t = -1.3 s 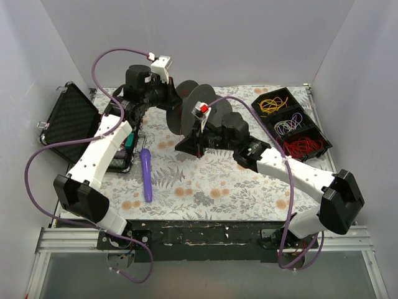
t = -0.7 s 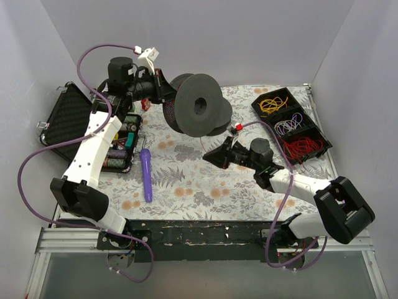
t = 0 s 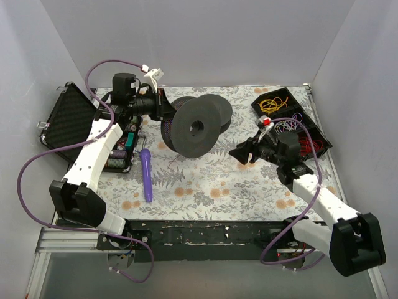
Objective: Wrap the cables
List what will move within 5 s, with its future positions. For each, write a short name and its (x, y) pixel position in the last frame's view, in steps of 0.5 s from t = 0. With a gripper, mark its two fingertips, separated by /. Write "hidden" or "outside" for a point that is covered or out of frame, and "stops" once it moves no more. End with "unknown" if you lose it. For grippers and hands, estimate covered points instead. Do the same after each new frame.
dark grey spool with red wire: (190, 126) (189, 144) (189, 148) (187, 151) (189, 153) (196, 158) (209, 167) (202, 160) (196, 162) stops
robot's left gripper: (180, 115)/(181, 115) (179, 133)/(180, 133) (179, 138)/(180, 138) (178, 141)/(179, 141) (180, 141)/(180, 141) (179, 143)/(185, 140) (167, 133)/(182, 131) (161, 125)/(179, 125) (172, 142)/(183, 143) (164, 134)/(178, 137) (137, 137)/(157, 139)
robot's right gripper: (229, 151)/(236, 145) (204, 157)/(213, 140) (185, 167)/(191, 148) (181, 172)/(186, 155) (180, 174)/(187, 157) (190, 179)/(199, 164) (202, 187)/(209, 171) (194, 180)/(199, 164) (187, 180)/(192, 162) (199, 148)/(208, 131) (269, 140)/(289, 140)

